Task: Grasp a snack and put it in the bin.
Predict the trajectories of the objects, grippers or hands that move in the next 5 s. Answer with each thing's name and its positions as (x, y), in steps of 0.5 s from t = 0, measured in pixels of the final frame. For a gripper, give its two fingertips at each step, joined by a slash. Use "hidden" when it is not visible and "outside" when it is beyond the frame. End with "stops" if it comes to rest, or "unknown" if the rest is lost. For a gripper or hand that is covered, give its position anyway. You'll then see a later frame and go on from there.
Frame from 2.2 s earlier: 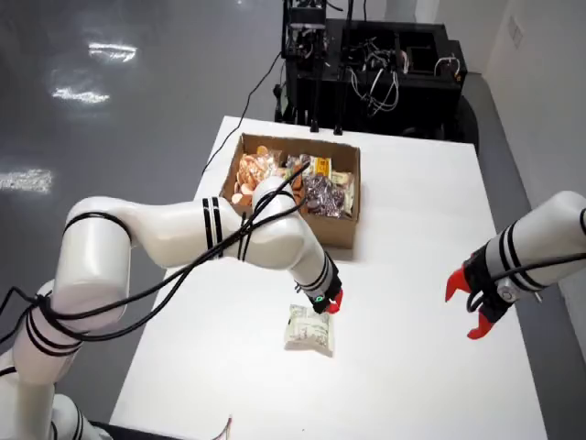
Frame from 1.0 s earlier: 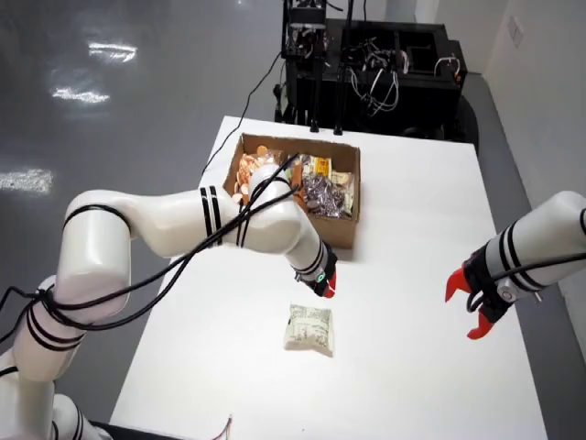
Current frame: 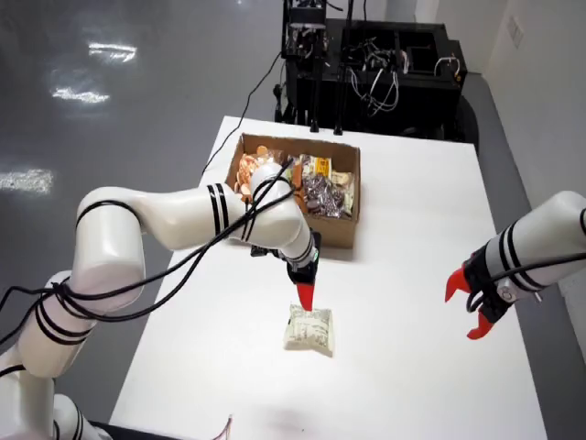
cream snack packet: (309, 330) (309, 330) (309, 330) (309, 330) (310, 330) (311, 329) (314, 318) (318, 306) (323, 275) (326, 237) (320, 196)
left gripper: (309, 311)/(312, 278) (313, 312)/(314, 279) (317, 310)/(317, 278) (316, 322)/(316, 290) (314, 341)/(313, 310) (316, 346)/(315, 320) (319, 334)/(319, 316) (323, 320)/(322, 310) (328, 289)/(327, 279) (331, 250)/(330, 241) (321, 206)/(321, 198)

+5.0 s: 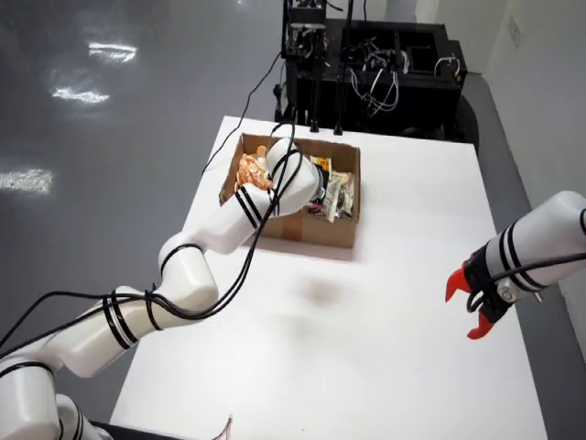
cream snack packet: (320, 196) (314, 160) (311, 150) (306, 205) hidden hidden hidden hidden (306, 205) stops
left gripper: (321, 206)/(321, 198) (315, 167)/(315, 160) (312, 144)/(313, 131) (309, 163)/(314, 126) (323, 179)/(326, 153) (337, 195)/(338, 181) (353, 231)/(355, 225) (342, 288)/(344, 284) (306, 331)/(310, 326) (305, 334)/(309, 329) (314, 329)/(318, 324)

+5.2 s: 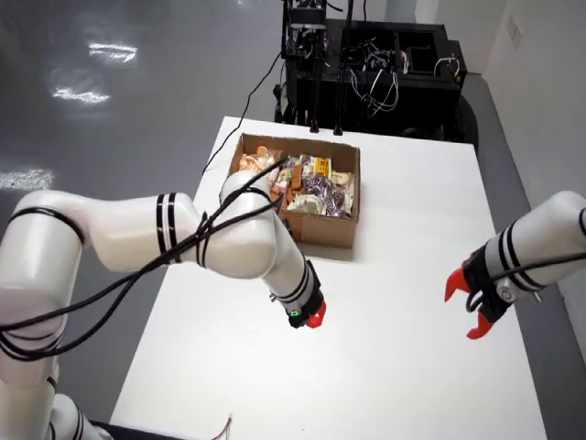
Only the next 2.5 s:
left gripper: (318, 326)/(321, 322) (316, 309)/(320, 305) (313, 298)/(317, 293) (314, 299)/(318, 295) stops

